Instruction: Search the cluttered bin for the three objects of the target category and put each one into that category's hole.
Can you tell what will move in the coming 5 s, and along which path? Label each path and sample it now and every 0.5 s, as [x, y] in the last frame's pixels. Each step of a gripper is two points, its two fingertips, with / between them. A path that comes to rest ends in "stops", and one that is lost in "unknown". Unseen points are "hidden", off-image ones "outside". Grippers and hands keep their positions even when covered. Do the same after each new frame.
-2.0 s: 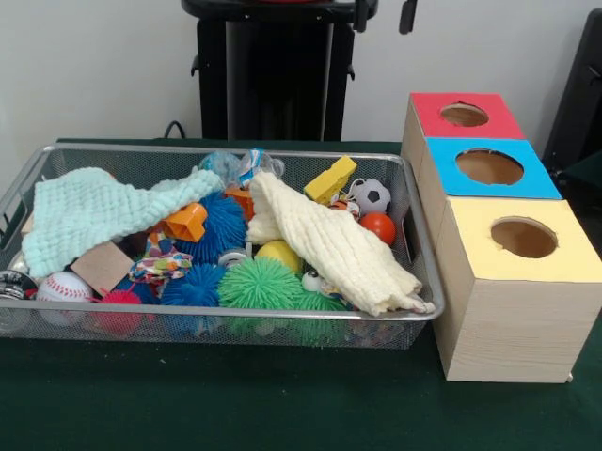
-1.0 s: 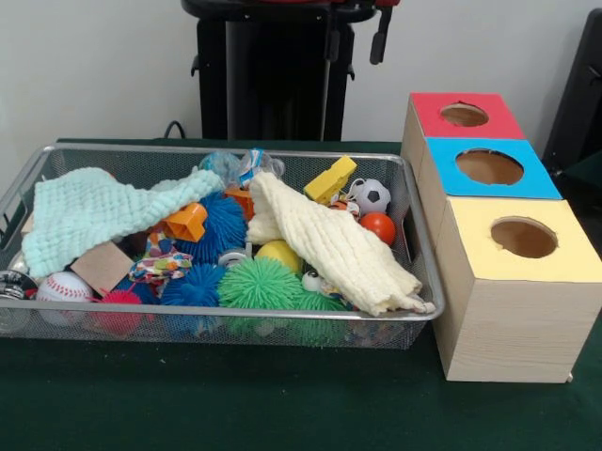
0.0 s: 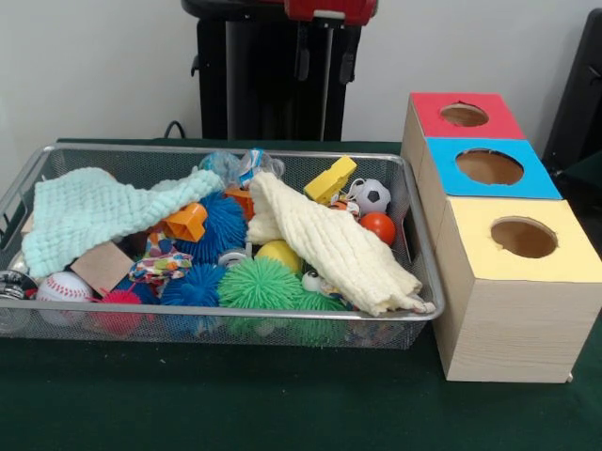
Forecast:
gripper: [337, 79]/[304, 77] [328, 87]/[296, 84] [325, 112]/[296, 110] [306, 115]/[278, 114] [281, 108]/[252, 107] [289, 105]/[261, 104] [284, 108]/[255, 106] [260, 107]/[231, 104] [255, 108]/[226, 104] [267, 116]/[240, 113] [273, 123]/[246, 120]

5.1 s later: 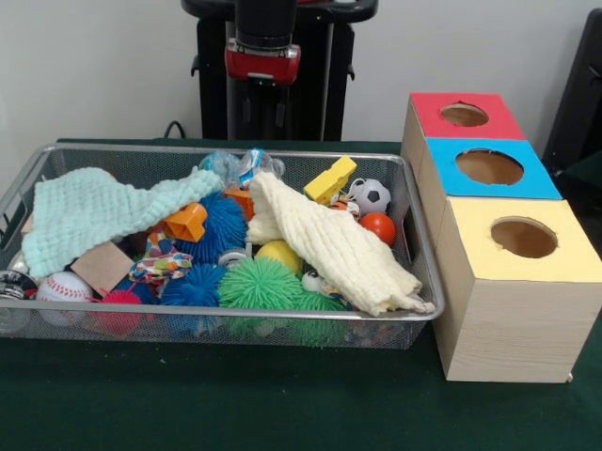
gripper: [273, 123]/[246, 121] [266, 124]/[240, 121] [266, 125]/[240, 122] [272, 126]/[246, 124] [275, 130]/[249, 128] [275, 131]/[248, 129] [271, 129]/[244, 127] [259, 135]/[232, 132] [254, 145]/[226, 142] stops

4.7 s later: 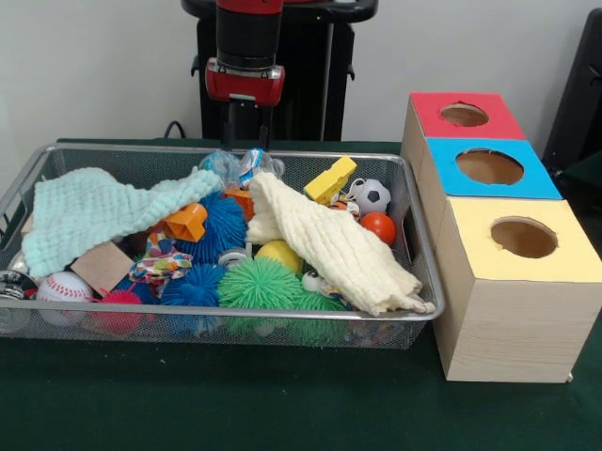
gripper: [255, 147]/[227, 144] [254, 147]/[227, 144] [254, 148]/[226, 145] [257, 158]/[230, 156] [253, 131]/[225, 128] [237, 87]/[206, 82] [239, 79]/[207, 73] [247, 94]/[215, 88] [247, 114]/[216, 109] [251, 138]/[220, 134] [255, 148]/[222, 143]

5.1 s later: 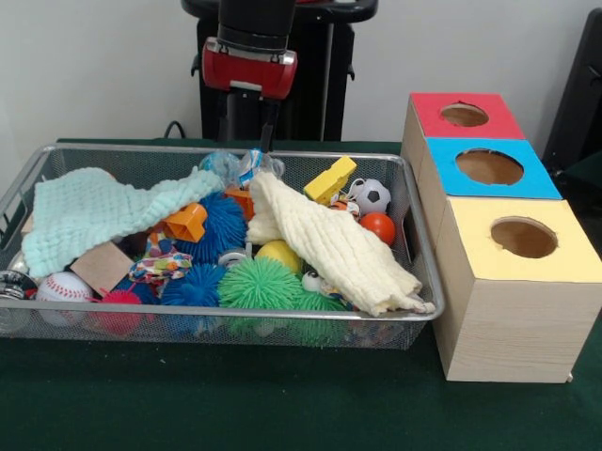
gripper: [255, 149]/[222, 144] [252, 148]/[217, 143] [253, 161]/[219, 156] [272, 170]/[239, 166] [272, 165]/[239, 160] [274, 149]/[241, 145] [270, 152]/[239, 147] [268, 159]/[238, 156] [266, 158]/[237, 156] stops

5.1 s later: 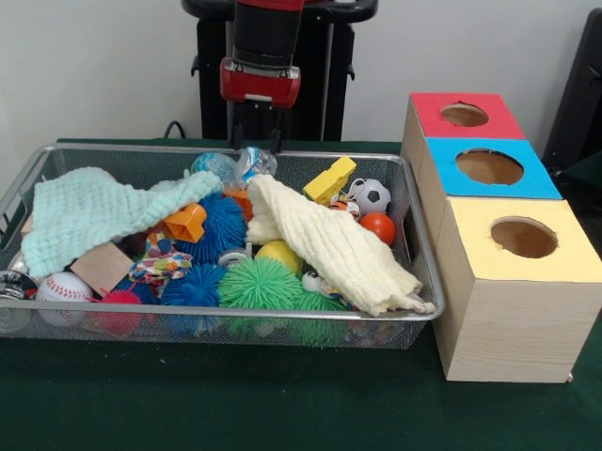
gripper: [266, 153]/[237, 150] [266, 116]/[236, 112] [262, 97]/[231, 92] [270, 103]/[239, 98] [278, 120]/[248, 116] [276, 127]/[247, 124] [268, 129]/[239, 125] [270, 131]/[241, 128] [278, 133]/[249, 130] [281, 139]/[252, 137] [281, 143]/[253, 141]

